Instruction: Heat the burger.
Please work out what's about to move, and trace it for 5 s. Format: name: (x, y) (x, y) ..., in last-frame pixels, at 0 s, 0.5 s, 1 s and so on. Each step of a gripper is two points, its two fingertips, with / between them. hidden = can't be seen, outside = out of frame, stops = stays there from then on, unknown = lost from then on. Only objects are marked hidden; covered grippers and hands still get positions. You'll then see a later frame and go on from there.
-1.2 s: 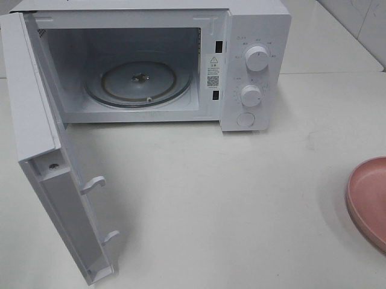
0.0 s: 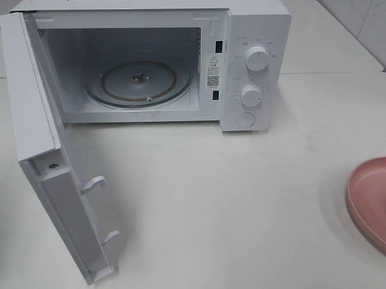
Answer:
white microwave door: (53, 138) (53, 138) (63, 137) (90, 120) (121, 89) (124, 76) stops
black robot gripper: outside outside outside (54, 87)/(63, 117) (117, 75)/(133, 102) (166, 60)/(190, 83) (197, 55)/(226, 77) (215, 67)/(240, 88) (223, 90)/(240, 116) (203, 125)/(203, 165) (191, 146)/(180, 194)

